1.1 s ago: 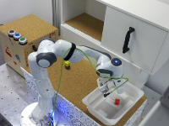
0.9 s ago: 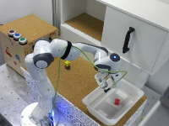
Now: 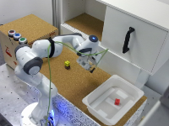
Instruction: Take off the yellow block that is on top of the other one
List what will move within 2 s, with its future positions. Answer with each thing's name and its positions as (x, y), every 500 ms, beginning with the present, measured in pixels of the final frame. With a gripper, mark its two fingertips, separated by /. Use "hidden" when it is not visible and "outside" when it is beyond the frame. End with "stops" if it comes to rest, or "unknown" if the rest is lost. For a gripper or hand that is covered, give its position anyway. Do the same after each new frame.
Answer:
gripper: (93, 64)/(85, 58) (80, 59)/(73, 54) (68, 53)/(60, 50) (61, 54)/(54, 51) (59, 58)/(56, 56)

